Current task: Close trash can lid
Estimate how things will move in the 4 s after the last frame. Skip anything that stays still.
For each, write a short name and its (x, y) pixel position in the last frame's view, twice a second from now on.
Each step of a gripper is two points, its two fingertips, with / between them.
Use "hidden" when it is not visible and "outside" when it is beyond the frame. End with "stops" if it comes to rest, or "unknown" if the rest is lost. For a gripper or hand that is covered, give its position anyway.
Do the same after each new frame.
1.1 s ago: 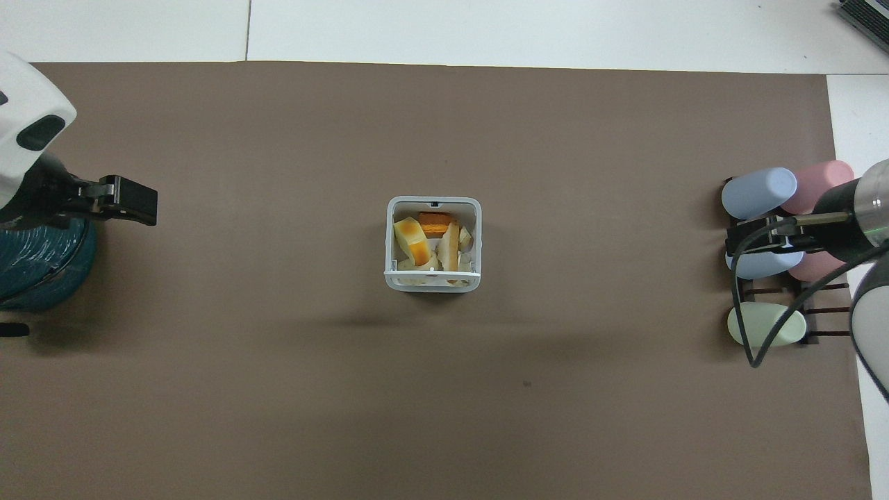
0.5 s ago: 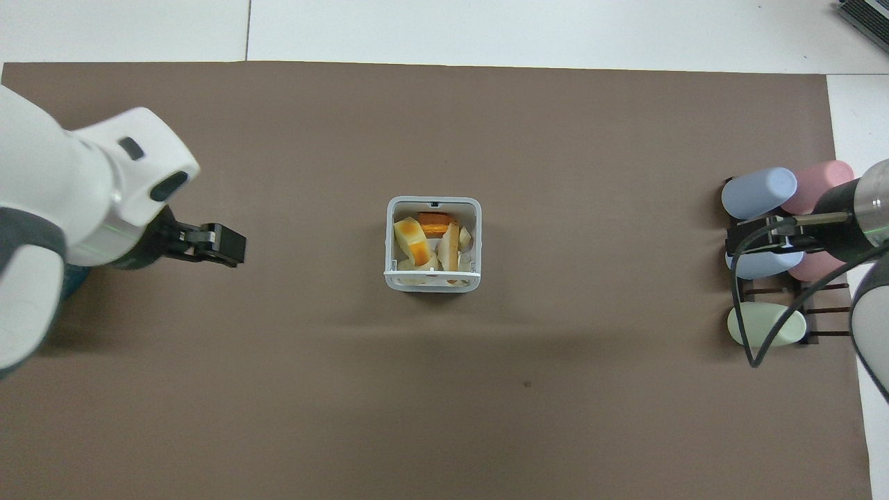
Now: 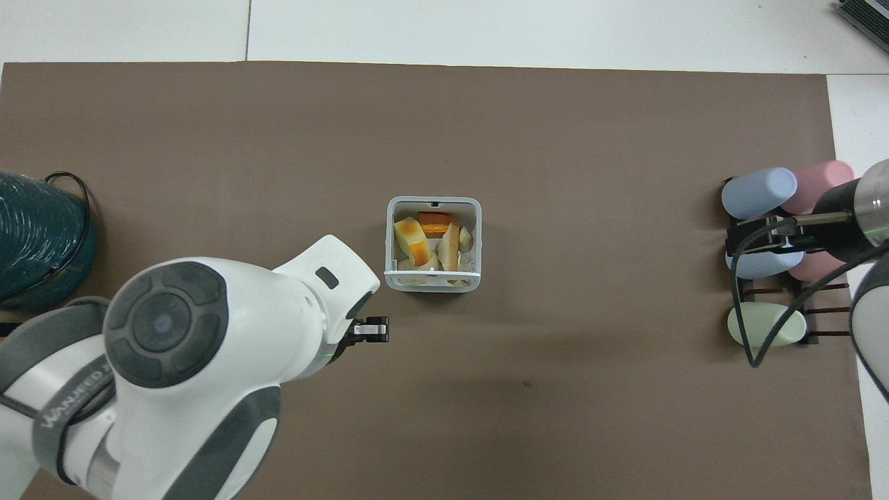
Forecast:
white trash can lid: (433, 276) (433, 274) (433, 261) (433, 247) stops
robot's left gripper: (363, 328)/(335, 329) (412, 296)/(401, 297) (432, 253)/(422, 255) (438, 230)/(429, 232) (444, 216)/(435, 218) (444, 215)/(434, 217) (368, 194)/(354, 197) (232, 190)/(213, 189) (137, 197)/(84, 188)

